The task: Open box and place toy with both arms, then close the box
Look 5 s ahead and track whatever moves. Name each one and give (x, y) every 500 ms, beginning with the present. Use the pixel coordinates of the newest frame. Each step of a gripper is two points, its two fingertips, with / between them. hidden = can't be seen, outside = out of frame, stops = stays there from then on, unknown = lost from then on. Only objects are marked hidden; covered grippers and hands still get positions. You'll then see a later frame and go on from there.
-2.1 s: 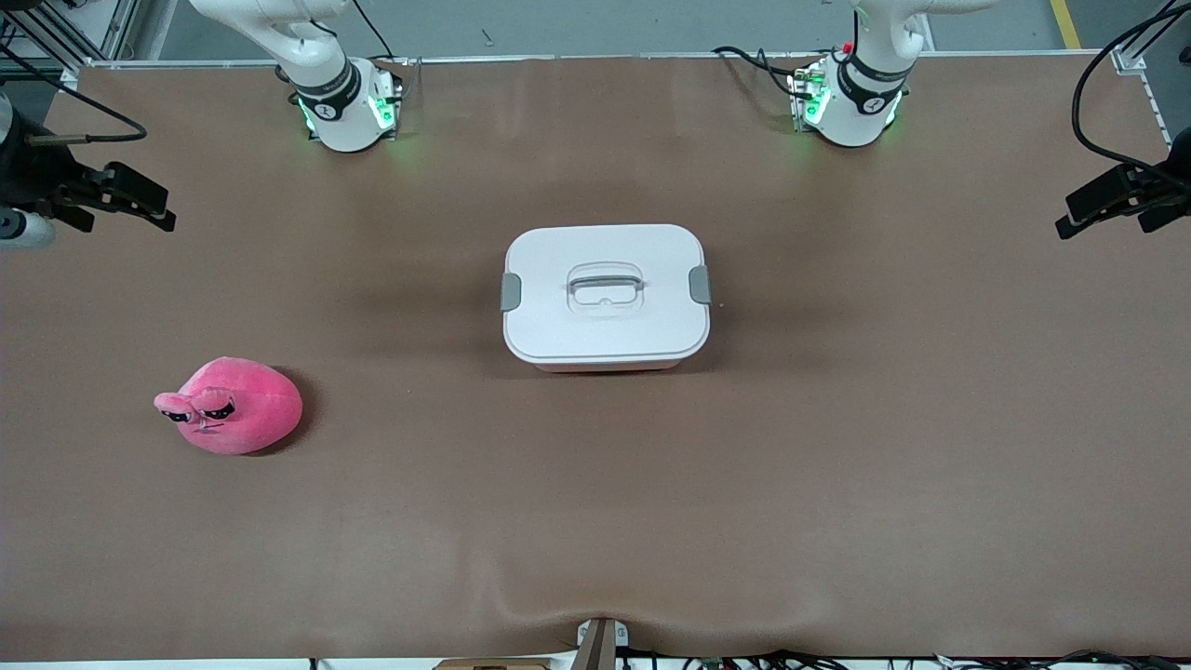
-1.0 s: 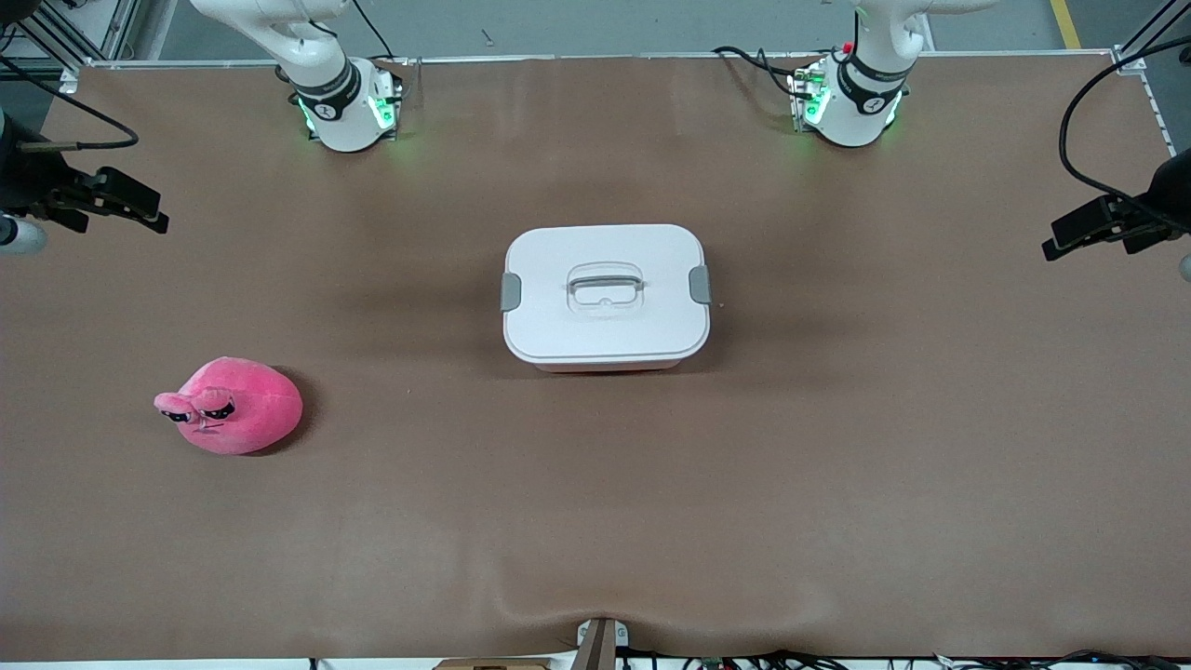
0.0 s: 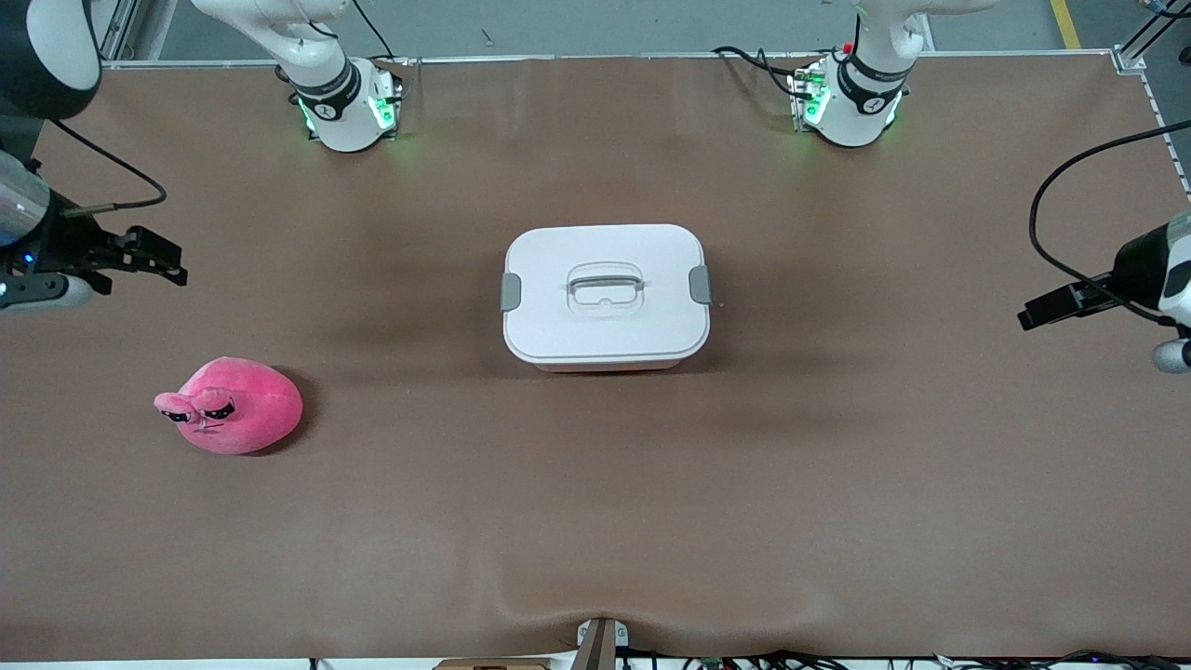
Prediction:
robot's left gripper: (1025, 323)/(1093, 305) (946, 337)/(1005, 305) (877, 353)/(923, 307) (820, 361)/(852, 306) (770, 371)/(785, 310) (722, 369)/(729, 309) (662, 355)/(662, 298) (622, 325)/(619, 271) (607, 310)/(602, 259) (608, 306)/(605, 257) (607, 289)/(606, 267)
robot's right gripper: (111, 287)/(181, 279) (122, 332)/(190, 311) (137, 357)/(201, 334) (135, 374)/(196, 345) (153, 398)/(211, 369) (171, 412)/(227, 383) (182, 415)/(236, 387) (188, 416)/(240, 387) (191, 416)/(240, 384) (211, 399)/(237, 381) (206, 391)/(233, 371)

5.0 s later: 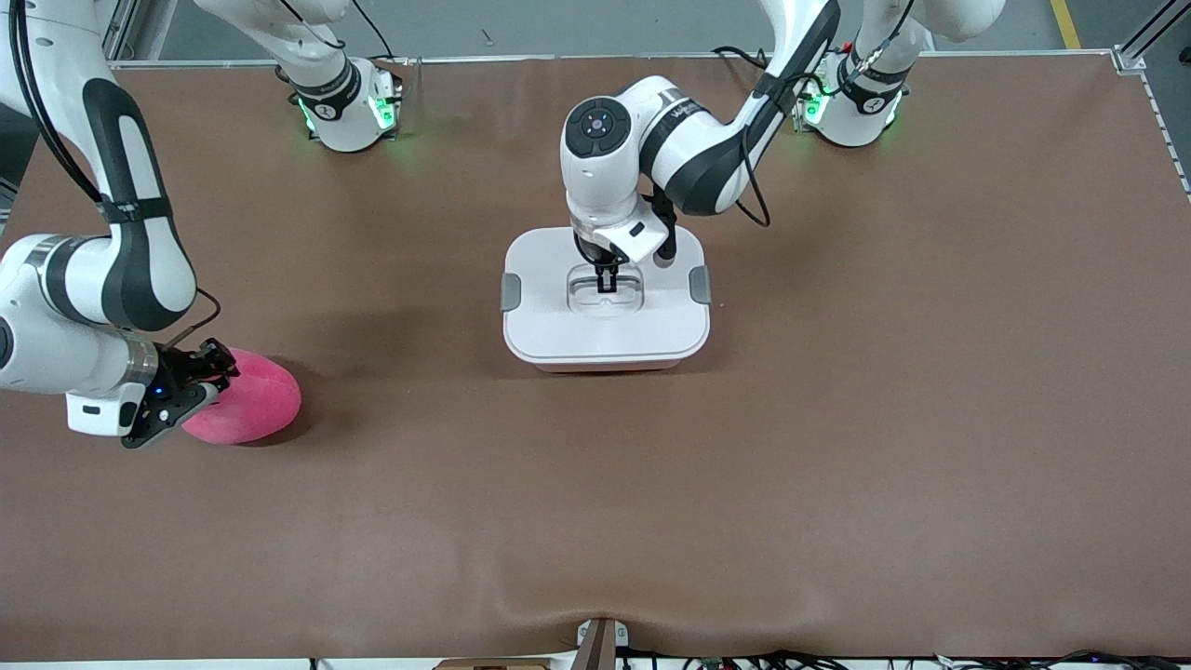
white box lid with handle: (605, 294) (605, 294) (605, 284) (610, 280) (650, 300) (698, 326) (736, 340) (773, 352) (801, 355) (825, 354) (849, 354)
pink plush toy: (235, 396) (235, 395) (236, 396) (258, 414) (314, 369) (378, 310) (416, 289) (452, 273) (474, 269) (490, 271) (506, 273)
robot's left gripper: (607, 289)/(606, 268) (605, 282)/(605, 279) (606, 275)/(605, 272) (607, 266)/(607, 262) (643, 293)/(642, 289) (698, 315)/(697, 311) (751, 331)/(750, 327) (774, 342)/(773, 338) (820, 344)/(819, 340) (853, 347)/(852, 343) (867, 345)/(867, 341)
robot's right gripper: (205, 391)/(233, 371) (206, 385)/(229, 368) (210, 384)/(218, 377) (221, 400)/(226, 392) (270, 354)/(272, 346) (361, 278)/(360, 269) (430, 238)/(426, 230) (461, 234)/(457, 226) (488, 234)/(485, 227) (513, 228)/(510, 221) (538, 242)/(529, 225)

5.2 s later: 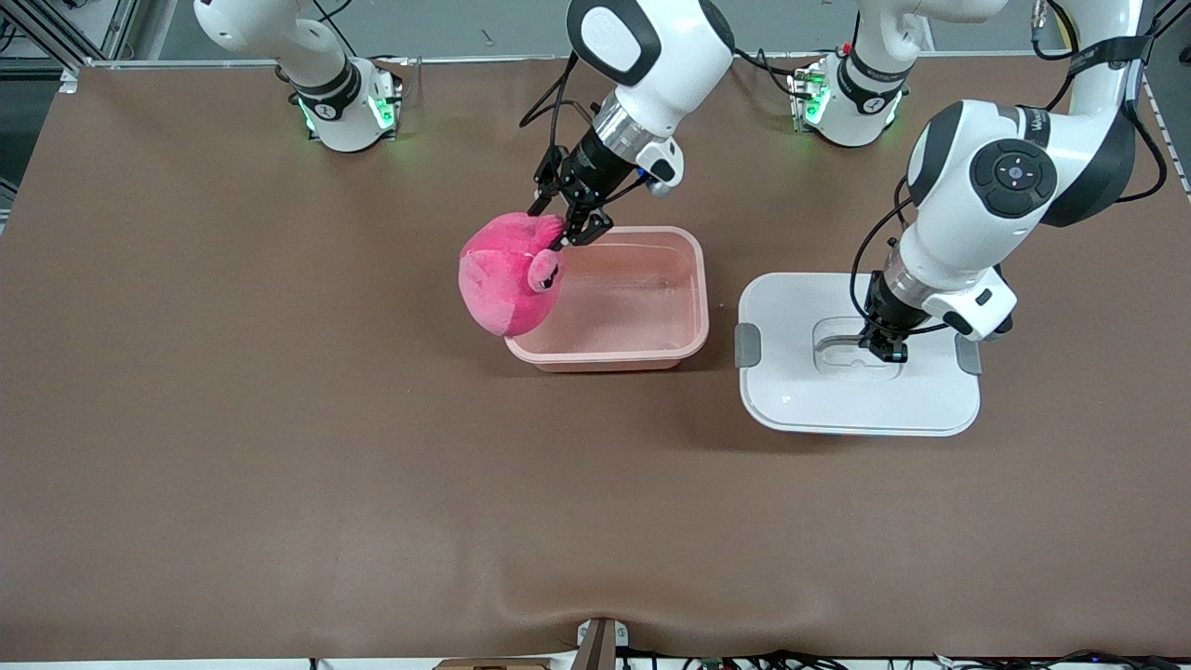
white box lid with handle: (858, 354) (857, 354) (849, 353) (815, 349) (762, 342) (706, 329) (664, 316) (637, 308) (624, 301) (610, 294) (607, 292)
pink plush toy: (512, 274) (583, 298) (588, 300) (588, 300) (588, 300) (588, 300) (588, 300) (588, 300) hidden hidden hidden
robot's left gripper: (866, 346)/(865, 342) (865, 346)/(864, 342) (862, 346)/(861, 342) (827, 339)/(826, 335) (771, 333)/(770, 329) (710, 318)/(710, 315) (664, 305)/(664, 301) (634, 294)/(634, 291) (611, 285)/(610, 282) stops
robot's right gripper: (550, 247)/(532, 217) (559, 218)/(534, 167) (504, 254)/(486, 196) (373, 330)/(384, 265) (191, 372)/(229, 310) (136, 329)/(199, 283) (84, 274)/(161, 246) (101, 231)/(176, 219) (104, 213)/(178, 210) (90, 228)/(166, 226) (89, 230)/(166, 227)

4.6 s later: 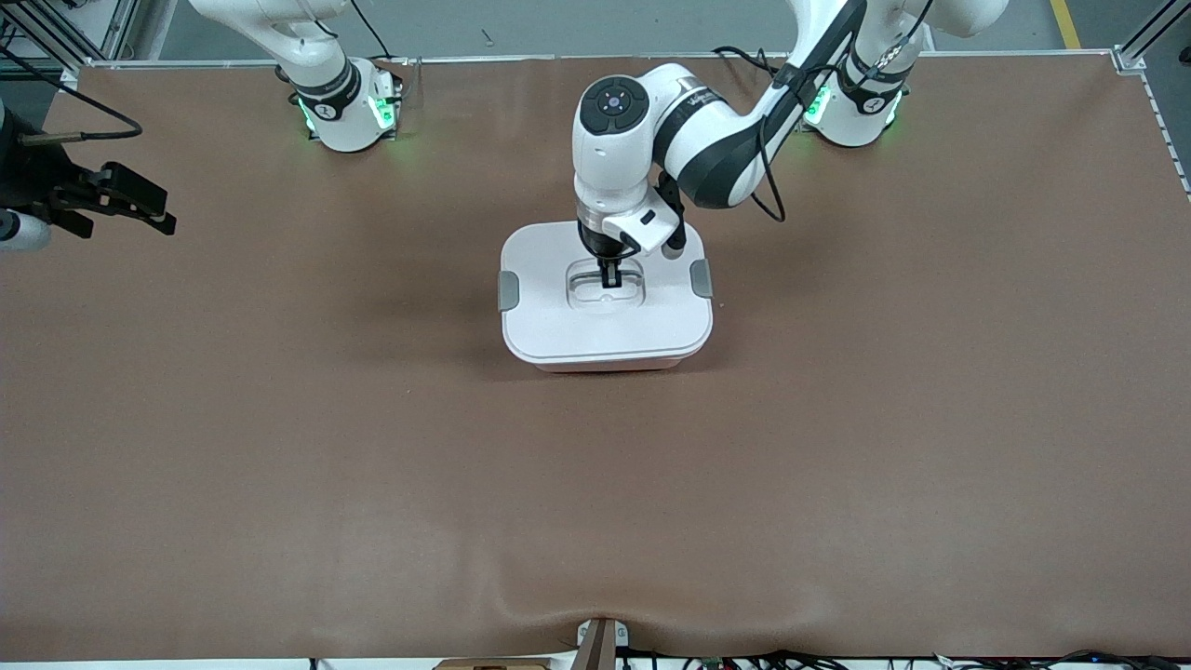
robot's left gripper: (606, 280)/(606, 276) (609, 280)/(609, 277) (610, 279)/(610, 276) (604, 279)/(603, 275) (606, 284)/(606, 281) (606, 288)/(605, 279) (624, 301)/(621, 254) (694, 344)/(697, 289) (767, 377)/(778, 320) (847, 398)/(869, 342) (928, 406)/(959, 352)
robot's right gripper: (94, 230)/(170, 227) (86, 230)/(163, 227) (77, 236)/(155, 235) (64, 254)/(142, 254) (65, 253)/(143, 253) (65, 253)/(143, 253) (66, 253)/(143, 253) (62, 251)/(141, 251) stops

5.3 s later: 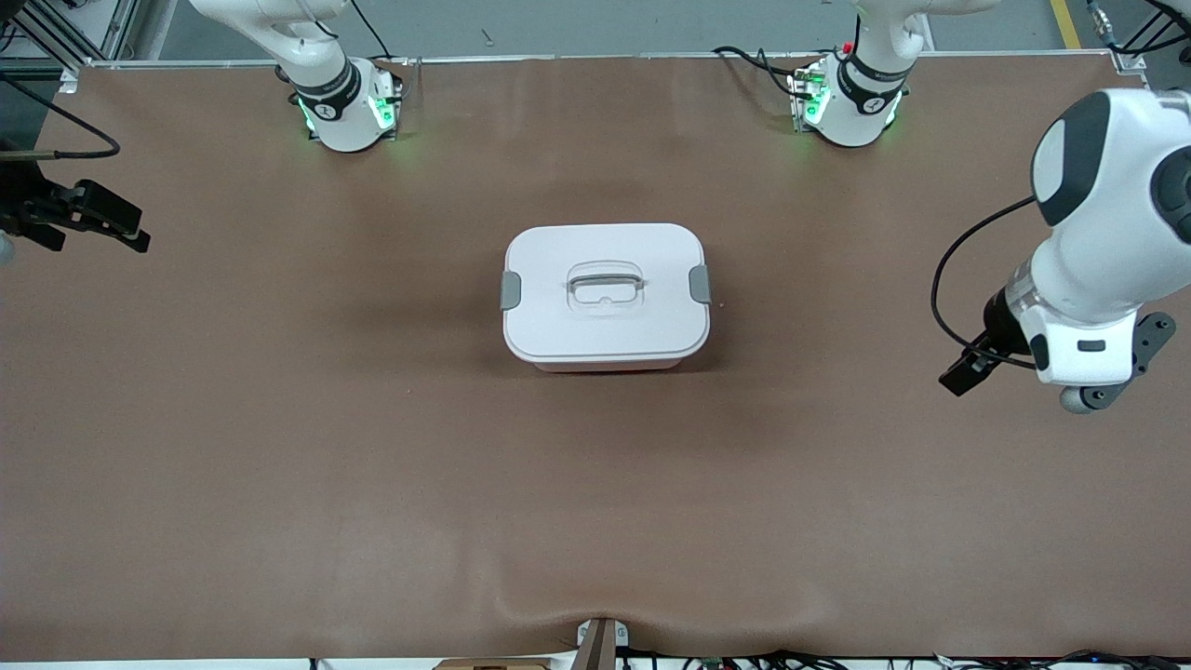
robot's left gripper: (949, 383)/(993, 335) (993, 331)/(1047, 292) (1022, 267)/(1093, 240) (1032, 224)/(1114, 210) (1035, 211)/(1123, 209) (1030, 209)/(1115, 206) (1028, 212)/(1114, 209) (1028, 215)/(1113, 211) (1017, 217)/(1097, 211) stops

